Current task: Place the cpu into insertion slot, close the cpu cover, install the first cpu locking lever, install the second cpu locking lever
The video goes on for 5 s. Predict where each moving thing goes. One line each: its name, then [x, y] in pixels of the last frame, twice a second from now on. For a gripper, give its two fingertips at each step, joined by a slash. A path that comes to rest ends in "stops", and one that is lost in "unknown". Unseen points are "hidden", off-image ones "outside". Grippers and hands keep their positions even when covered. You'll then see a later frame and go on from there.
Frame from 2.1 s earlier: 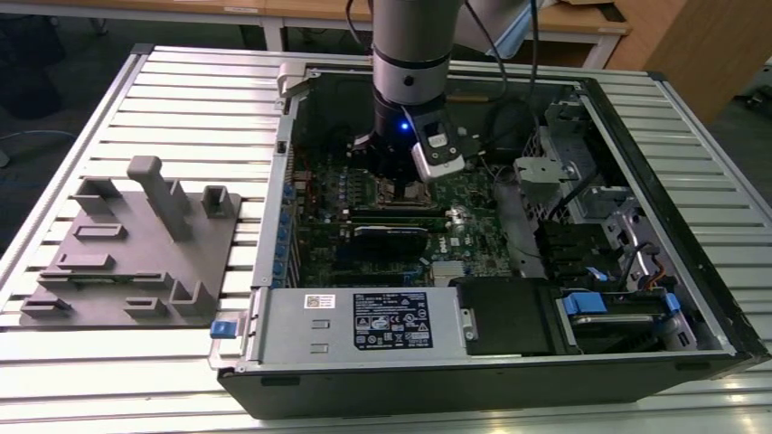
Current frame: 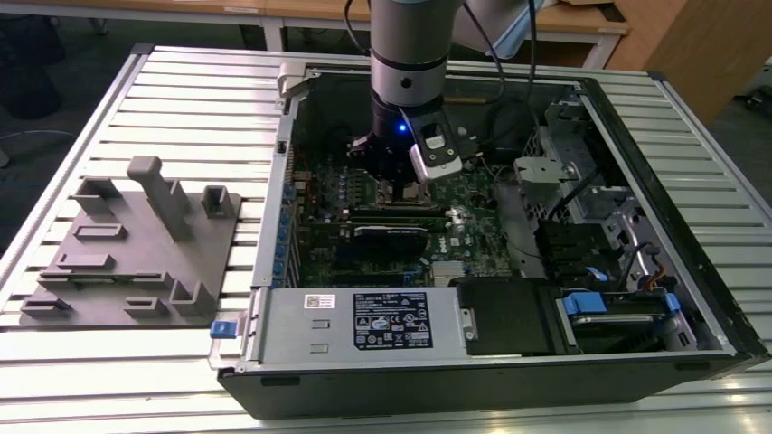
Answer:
gripper: [397, 198]/[397, 198] [397, 198]/[397, 198] [395, 199]/[395, 199] [394, 201]/[393, 201] [392, 202]/[392, 201] [389, 202]/[388, 202] [386, 204]/[385, 204] [385, 205]/[385, 205] [383, 205]/[383, 205] stops

